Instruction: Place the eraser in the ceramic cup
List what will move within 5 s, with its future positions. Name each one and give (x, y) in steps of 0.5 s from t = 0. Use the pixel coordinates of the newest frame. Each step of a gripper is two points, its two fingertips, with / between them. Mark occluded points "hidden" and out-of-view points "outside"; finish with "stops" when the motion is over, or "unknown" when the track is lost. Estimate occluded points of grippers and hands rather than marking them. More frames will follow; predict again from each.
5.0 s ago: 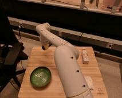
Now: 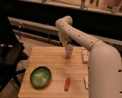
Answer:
beige eraser: (65, 43) (65, 43) (66, 43) (66, 44) (67, 44) (67, 44) (68, 44) (68, 44) (68, 44) stops
robot's right gripper: (64, 45)/(63, 45) (65, 45)/(64, 44) (66, 45)/(65, 44) (67, 45)/(66, 44) (67, 44)/(67, 44) (68, 45)/(67, 44) (68, 45)/(68, 44) (68, 45)/(68, 45) stops

